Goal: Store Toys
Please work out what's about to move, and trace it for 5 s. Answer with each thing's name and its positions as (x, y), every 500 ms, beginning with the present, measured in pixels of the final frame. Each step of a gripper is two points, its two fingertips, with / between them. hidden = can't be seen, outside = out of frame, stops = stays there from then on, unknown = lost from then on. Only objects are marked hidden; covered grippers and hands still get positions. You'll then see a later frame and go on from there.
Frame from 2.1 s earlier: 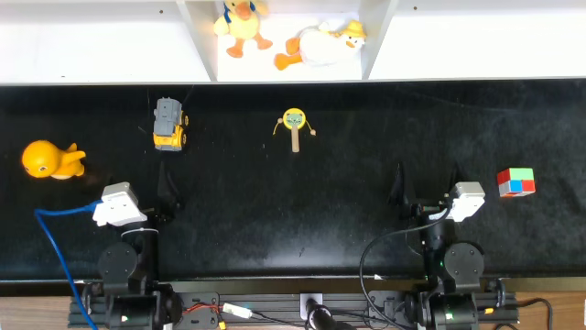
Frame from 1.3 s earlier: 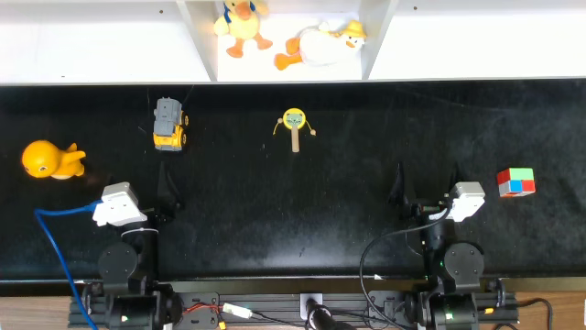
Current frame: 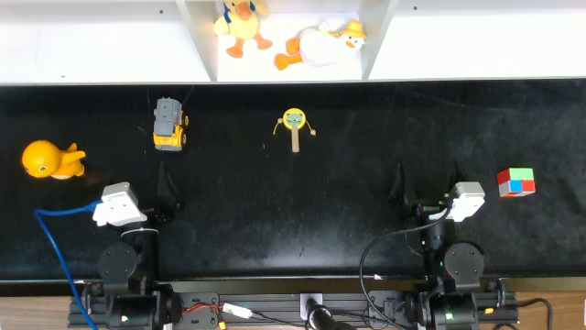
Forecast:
robot's left gripper: (119, 172)/(165, 163) (112, 175)/(160, 165) (24, 182)/(85, 151) outside/(46, 132) outside/(13, 184) outside/(37, 166) (7, 201)/(54, 172) (23, 180)/(68, 164) (21, 165)/(66, 153) (32, 158)/(68, 150) (41, 155)/(59, 151)

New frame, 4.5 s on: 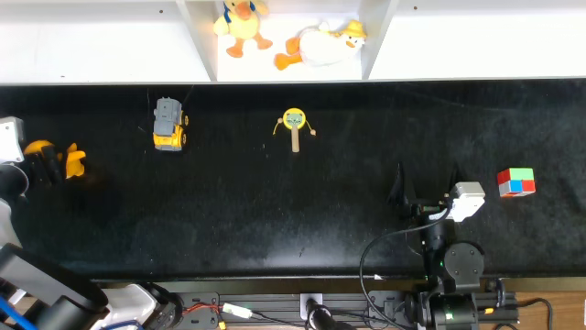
orange dinosaur toy: (53, 160) (52, 151) (51, 141) (47, 113) (42, 79) (40, 62) (49, 58) (45, 55) (46, 48) stops
robot's left gripper: (32, 158)/(68, 150) (41, 155)/(59, 151) (44, 140)/(53, 137) (34, 103)/(44, 103) (34, 76)/(44, 76) (27, 66)/(41, 64) (43, 58)/(56, 57) (36, 58)/(50, 56) (39, 49)/(51, 46) (40, 48)/(53, 45) (36, 47)/(47, 44)

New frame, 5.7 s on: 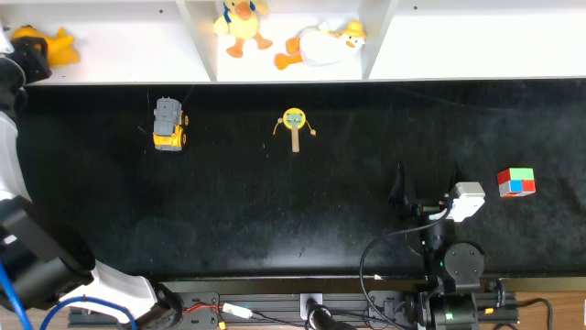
orange dinosaur toy: (45, 47) (48, 47) (51, 47) (54, 46) stops
robot's left gripper: (35, 45)/(47, 41) (44, 49)/(56, 45) (44, 47)/(57, 43) (42, 44)/(63, 39) (38, 37)/(72, 31) (34, 38)/(77, 29) (29, 57)/(76, 47) (32, 108)/(85, 95) (86, 137)/(139, 128) (133, 124)/(178, 116) (152, 124)/(193, 118)

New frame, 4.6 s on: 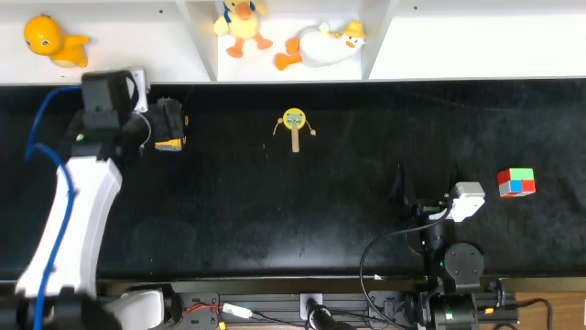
yellow and grey toy truck: (169, 125) (169, 125) (169, 125) (170, 125) (169, 127) (160, 113) (146, 86) (147, 73) (147, 60) (147, 48) (148, 48)
robot's left gripper: (138, 120)/(182, 113) (153, 124)/(192, 117) (152, 125)/(188, 119) (158, 123)/(185, 119) (159, 123)/(184, 119) (146, 118)/(172, 114) (135, 78)/(163, 77) (128, 62)/(155, 59) (133, 56)/(160, 54) (137, 46)/(163, 44) (137, 46)/(164, 45)

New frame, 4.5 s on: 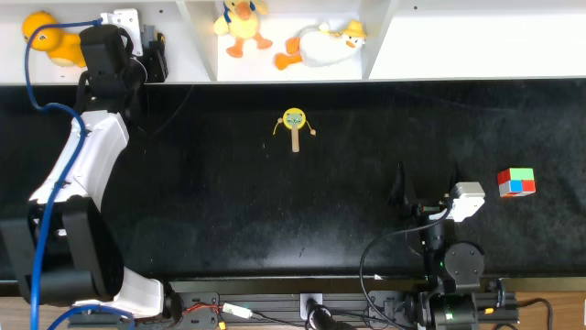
robot's left gripper: (137, 46)/(163, 44) (137, 46)/(164, 45) (132, 47)/(169, 44) (128, 64)/(174, 61) (121, 120)/(174, 118) (104, 163)/(160, 156) (104, 166)/(160, 158) (100, 182)/(149, 167) (111, 179)/(156, 165) (117, 173)/(163, 163) (117, 173)/(163, 163)

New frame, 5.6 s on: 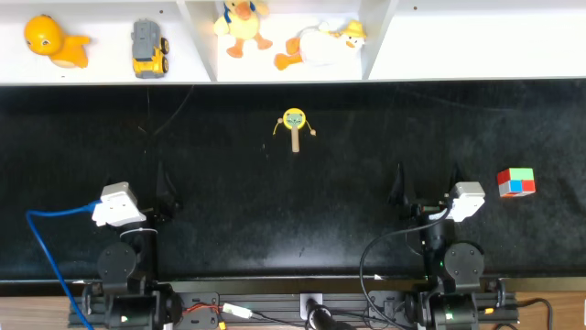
robot's right gripper: (402, 163)/(448, 164) (402, 163)/(448, 164) (398, 164)/(440, 164) (379, 173)/(404, 168) (364, 159)/(401, 156) (316, 143)/(360, 131) (282, 151)/(322, 138) (277, 147)/(309, 136) (280, 149)/(305, 141) (277, 144)/(299, 138) (280, 140)/(304, 135)

